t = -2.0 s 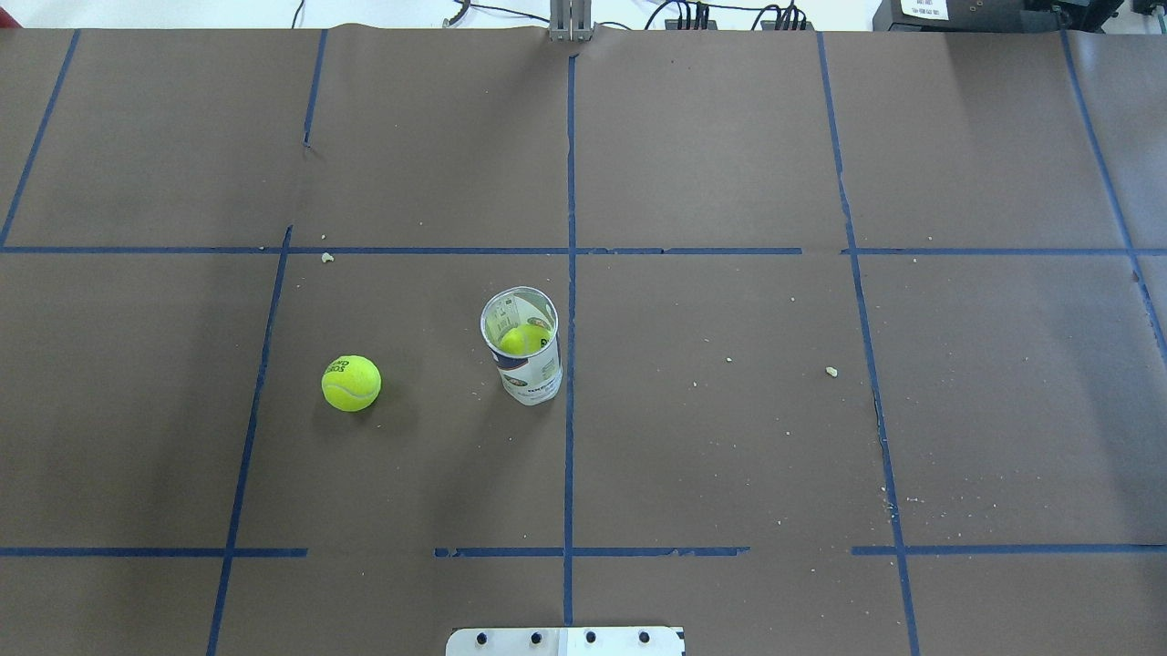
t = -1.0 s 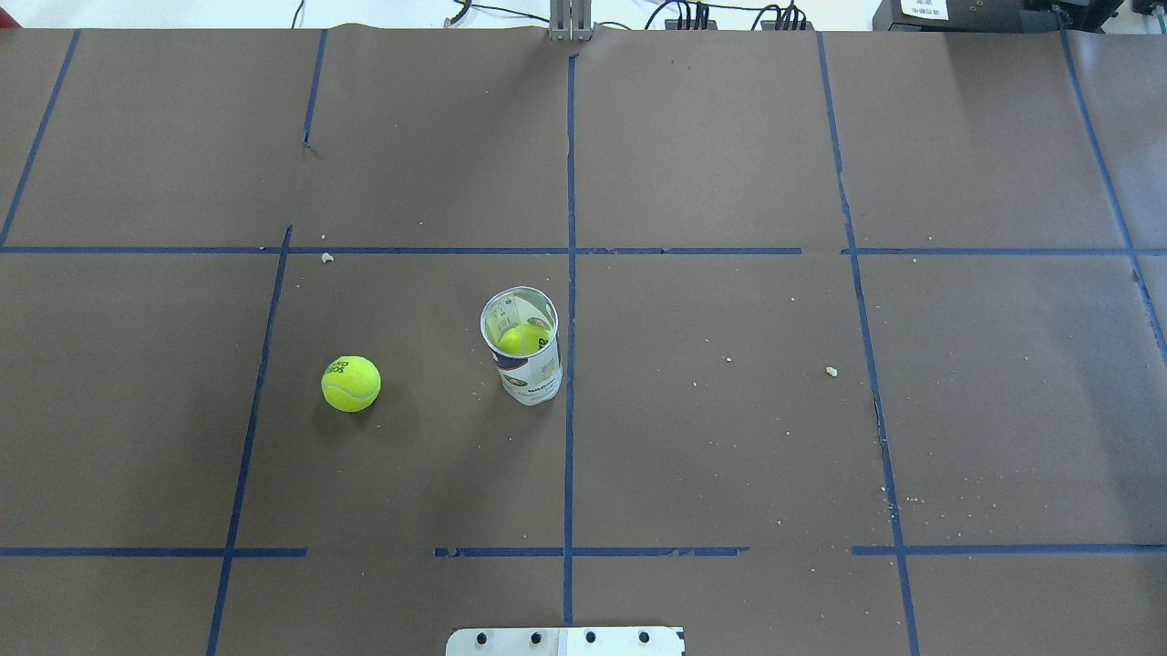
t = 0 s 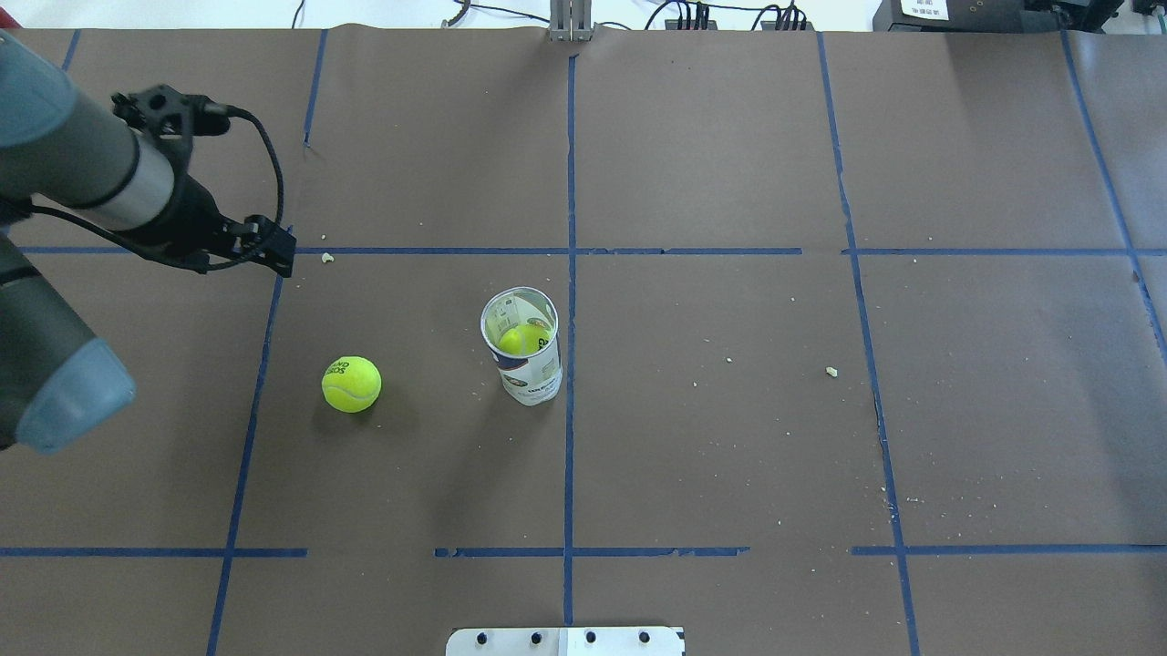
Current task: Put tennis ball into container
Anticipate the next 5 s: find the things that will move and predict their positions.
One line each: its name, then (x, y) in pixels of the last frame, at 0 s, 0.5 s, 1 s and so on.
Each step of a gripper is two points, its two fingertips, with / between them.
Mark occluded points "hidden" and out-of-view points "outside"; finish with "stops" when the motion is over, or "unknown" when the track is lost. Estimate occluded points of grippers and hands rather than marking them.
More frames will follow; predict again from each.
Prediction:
yellow tennis ball: (350, 383) (350, 383) (350, 383) (350, 383) (350, 382) (351, 376) (348, 364) (311, 300) (337, 291) (437, 301) (507, 306)
robot's left gripper: (210, 266)/(287, 270) (281, 337)/(354, 332) (299, 358)/(369, 354) (307, 371)/(376, 368) (315, 383)/(383, 381) (320, 384)/(382, 383) (326, 362)/(373, 361) (278, 293)/(335, 292) (308, 292)/(374, 286) (423, 313)/(487, 302) (477, 311)/(537, 301)

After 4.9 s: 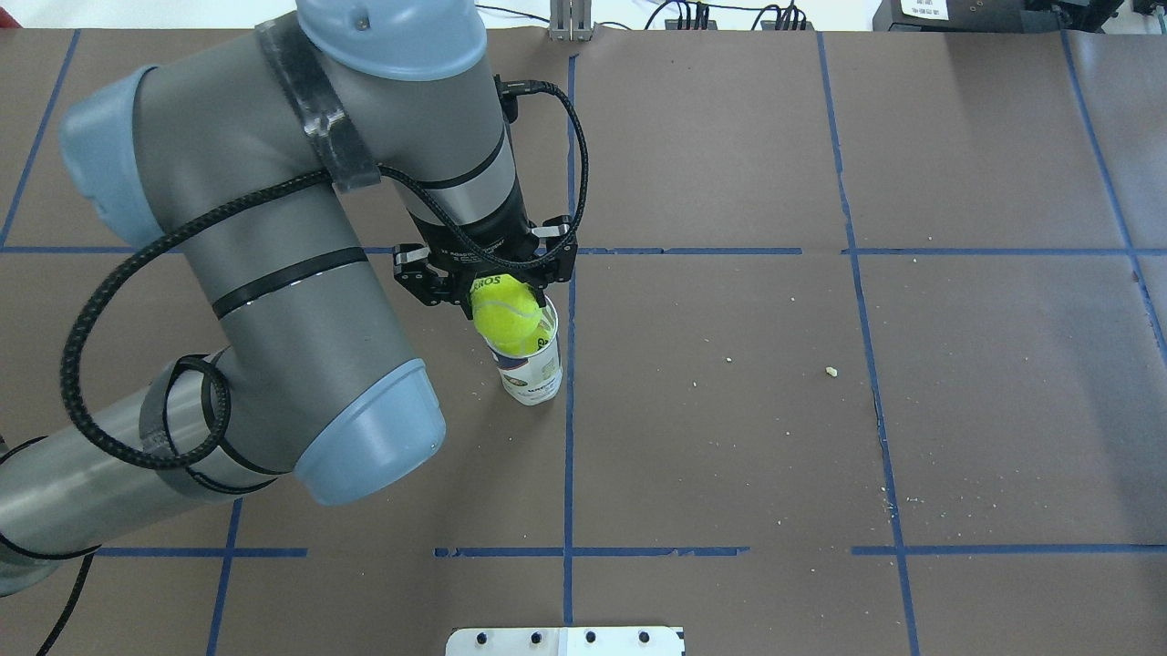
yellow tennis ball: (507, 306) (511, 302) (514, 301) (518, 322) stops
robot's left gripper: (474, 312)/(535, 301) (481, 307)/(541, 297) (484, 304)/(543, 295) (463, 304)/(553, 290) (453, 301)/(545, 288) (360, 249)/(450, 253) (96, 120)/(181, 145) outside outside outside outside

